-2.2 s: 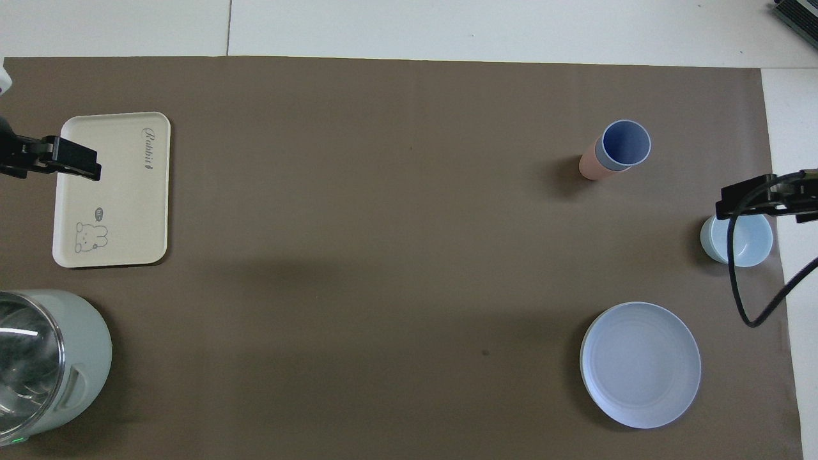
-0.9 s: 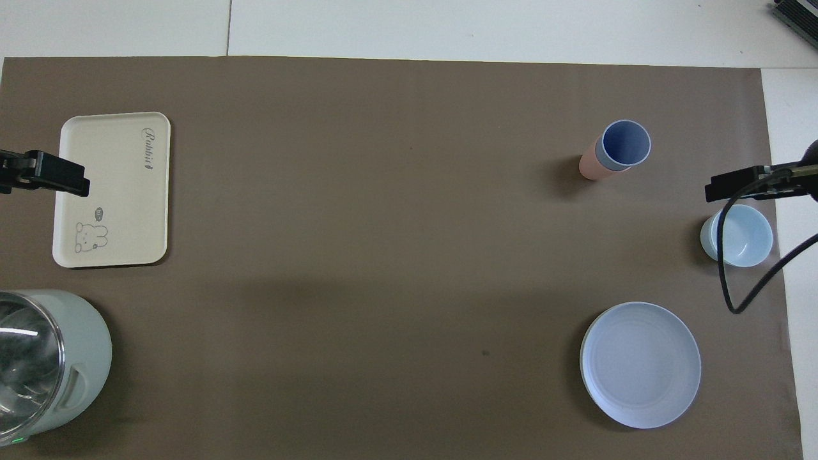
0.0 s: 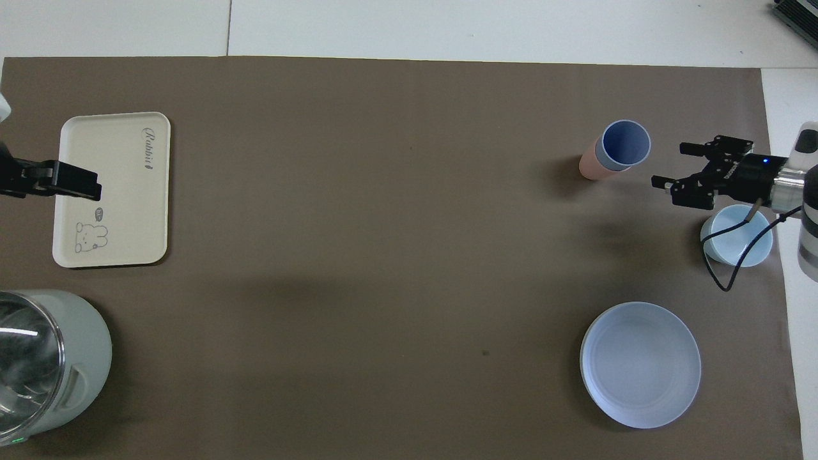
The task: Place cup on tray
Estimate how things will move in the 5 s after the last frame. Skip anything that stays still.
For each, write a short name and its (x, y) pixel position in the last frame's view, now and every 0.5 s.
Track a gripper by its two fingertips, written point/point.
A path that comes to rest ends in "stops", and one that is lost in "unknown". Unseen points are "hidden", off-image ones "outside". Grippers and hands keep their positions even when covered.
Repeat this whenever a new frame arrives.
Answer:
blue cup: (617, 148) (617, 148) (617, 148) (617, 148) (617, 147) (599, 134) (580, 121) (498, 152) (438, 188) (422, 199) (422, 199)
pink cup: (608, 155) (608, 155) (608, 155) (608, 155) (607, 155) (592, 144) (577, 132) (505, 161) (452, 194) (436, 206) (436, 206)
robot's left gripper: (91, 190)/(20, 188) (92, 189)/(21, 187) (93, 187)/(22, 185) (93, 186)/(22, 184) (91, 185)/(20, 184) (94, 183)/(22, 181) (164, 163)/(95, 154) (270, 170)/(214, 170) (367, 145)/(325, 161) (392, 159)/(349, 174) (401, 184)/(366, 193)
robot's right gripper: (684, 146)/(657, 177) (645, 154)/(623, 187) (630, 147)/(608, 181) (619, 138)/(596, 171) (617, 136)/(593, 168) (613, 126)/(590, 156) (583, 112)/(561, 150) (516, 140)/(490, 185) (455, 176)/(428, 223) (443, 183)/(416, 230) (444, 183)/(417, 230)

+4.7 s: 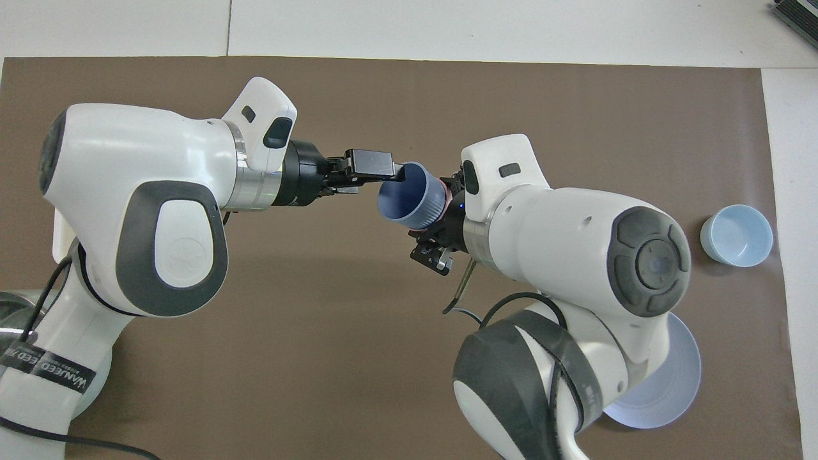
blue cup: (422, 199) (422, 199) (422, 198) (418, 193) (261, 130) (191, 135) (125, 143) (83, 151) (89, 157) stops
pink cup: (436, 206) (436, 206) (436, 206) (437, 203) (497, 159) (524, 141) (550, 125) (569, 112) (571, 109) (572, 109) (589, 110)
robot's left gripper: (397, 168)/(354, 181) (399, 190)/(375, 196) (390, 193)/(388, 193) (364, 167)/(361, 168) (214, 122)/(211, 123) (69, 133)/(66, 134) (36, 145)/(33, 145) (53, 151)/(50, 152) (57, 147)/(39, 152) (76, 121)/(37, 129) (148, 124)/(100, 121)
robot's right gripper: (443, 183)/(417, 230) (444, 182)/(417, 230) (444, 184)/(417, 230) (448, 177)/(421, 223) (511, 138)/(479, 182) (562, 104)/(530, 145) (562, 104)/(530, 145) (579, 95)/(547, 135) (580, 93)/(547, 133) (580, 93)/(547, 133) (602, 89)/(568, 128)

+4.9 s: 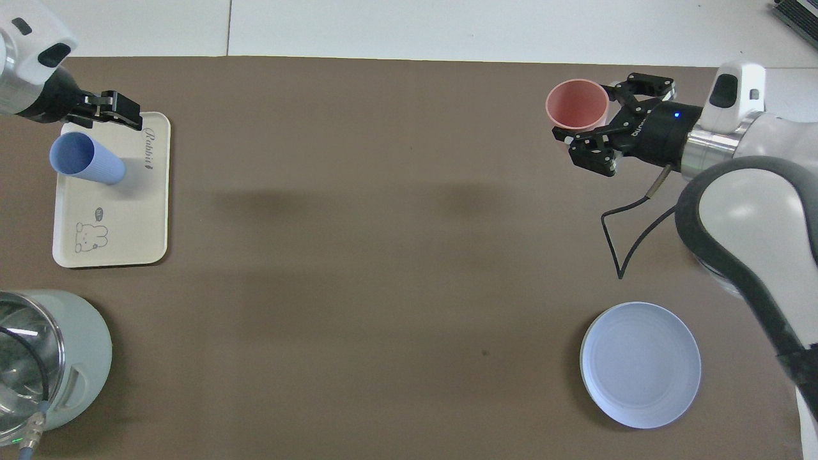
pink cup: (576, 109) (628, 115) (639, 131) (633, 137) (627, 146) stops
robot's left gripper: (132, 121)/(85, 120) (134, 134)/(80, 128) (115, 198)/(58, 192) (102, 206)/(29, 200) (96, 208)/(23, 202) (73, 206)/outside (76, 198)/(2, 198) (93, 182)/(21, 183) (107, 200)/(36, 201) (104, 195)/(32, 196) (91, 184)/(16, 185)
robot's right gripper: (583, 91)/(550, 130) (640, 93)/(607, 130) (650, 114)/(624, 145) (635, 119)/(612, 149) (633, 124)/(610, 154) (653, 111)/(625, 146) (685, 101)/(650, 136) (686, 132)/(638, 159) (738, 189)/(673, 198) (779, 214)/(706, 216) (774, 216)/(702, 217)

